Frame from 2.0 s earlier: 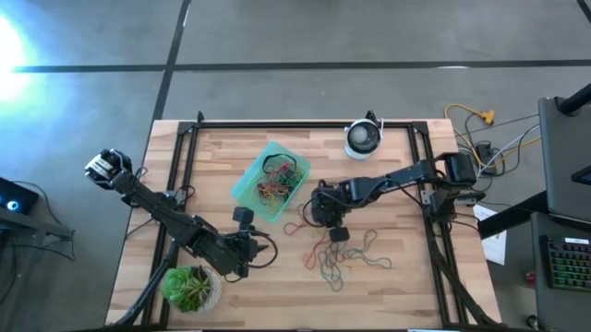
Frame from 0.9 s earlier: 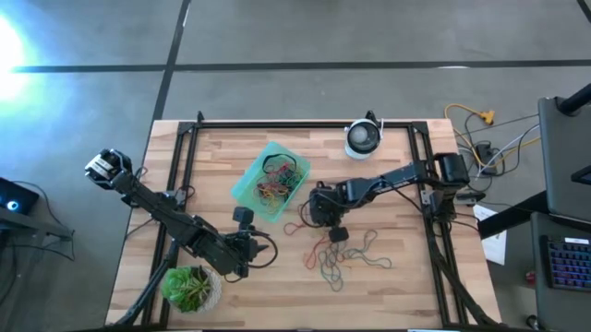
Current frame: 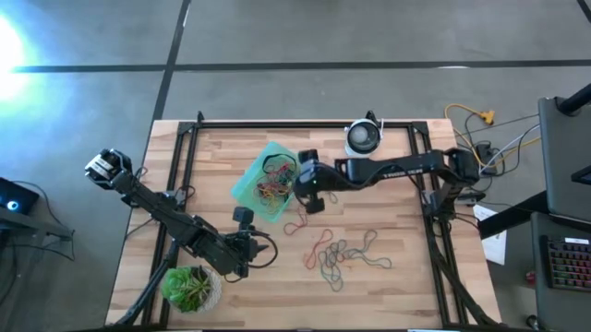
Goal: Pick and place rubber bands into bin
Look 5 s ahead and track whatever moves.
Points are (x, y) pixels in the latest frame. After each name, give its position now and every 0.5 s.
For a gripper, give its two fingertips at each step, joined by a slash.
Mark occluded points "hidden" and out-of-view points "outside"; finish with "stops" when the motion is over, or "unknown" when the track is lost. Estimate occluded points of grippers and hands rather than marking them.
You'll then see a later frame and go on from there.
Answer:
robot's right gripper: (296, 182)/(296, 182) (291, 166)/(291, 166) (288, 168)/(288, 167) (304, 188)/(303, 181) (330, 222)/(329, 216) (347, 221)/(347, 217) (362, 243)/(361, 239) (358, 248)/(357, 244) (352, 251)/(351, 247) stops

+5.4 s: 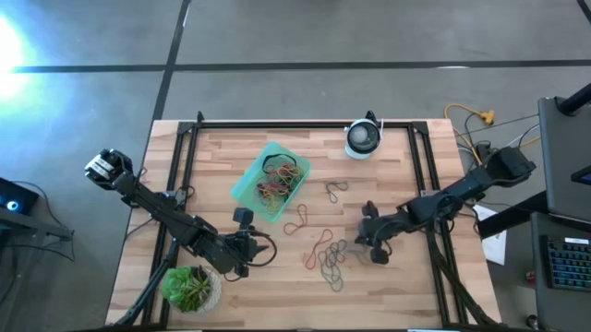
green rubber band: (365, 255) (364, 254) (364, 254) (364, 254) (360, 250) (353, 246) (341, 221) (327, 187) (308, 165) (293, 163) (292, 168)
robot's right gripper: (355, 242)/(355, 242) (355, 240)/(355, 240) (355, 241)/(355, 239) (355, 239)/(355, 239) (351, 239)/(351, 239) (344, 239)/(344, 239) (328, 211)/(328, 211) (318, 172)/(318, 172) (303, 157)/(303, 157) (283, 154)/(283, 154) (292, 157)/(292, 157)

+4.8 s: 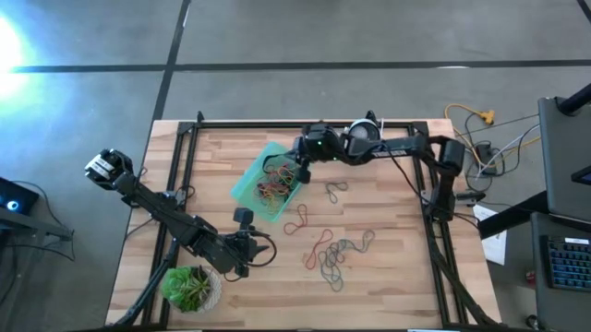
robot's left gripper: (270, 236)/(269, 245) (270, 236)/(269, 245) (270, 236)/(269, 245) (279, 241)/(278, 250) (298, 242)/(296, 251) stops
robot's right gripper: (285, 156)/(285, 156) (293, 167)/(294, 163) (302, 187)/(301, 179) (334, 232)/(331, 225) (357, 238)/(355, 231) (353, 240)/(352, 234) (343, 244)/(342, 238) (345, 241)/(345, 241) (344, 239)/(344, 239) stops

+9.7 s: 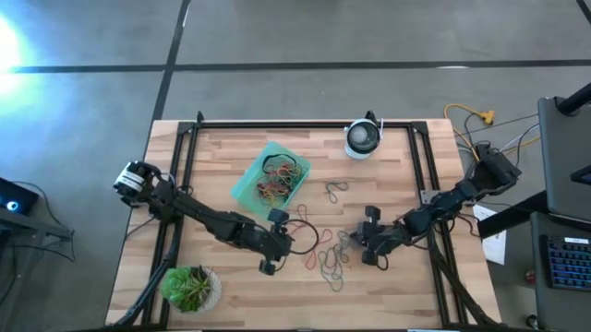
green rubber band: (347, 240) (340, 232) (332, 225) (322, 213) (319, 200) (309, 186) (292, 169) (281, 166) (283, 167) (287, 169) (289, 171)
robot's left gripper: (294, 240)/(293, 249) (294, 240)/(293, 249) (294, 240)/(293, 249) (291, 238)/(290, 247) (280, 232)/(279, 241) (275, 219)/(276, 227) (270, 219)/(272, 227) (267, 223)/(268, 231) (265, 225)/(266, 233) (266, 225)/(267, 233) (272, 233)/(272, 242)
robot's right gripper: (352, 233)/(352, 232) (352, 220)/(352, 220) (342, 215)/(342, 215) (331, 208)/(331, 208) (330, 195)/(330, 195) (317, 179)/(317, 179) (297, 158)/(297, 158) (279, 153)/(279, 153) (286, 150)/(286, 150) (288, 167)/(289, 160) (311, 204)/(310, 197)

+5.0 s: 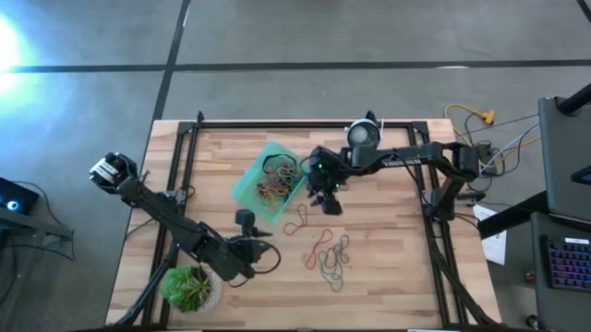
robot's left gripper: (272, 233)/(272, 242) (285, 241)/(284, 250) (298, 232)/(297, 241) (304, 228)/(303, 236) (303, 214)/(305, 222) (302, 214)/(302, 221) (303, 224)/(303, 232) (300, 239)/(298, 247) (306, 236)/(305, 244) (300, 236)/(301, 244) (301, 237)/(301, 245)
robot's right gripper: (311, 204)/(310, 197) (323, 234)/(321, 228) (333, 244)/(330, 239) (356, 242)/(354, 237) (362, 243)/(360, 238) stops

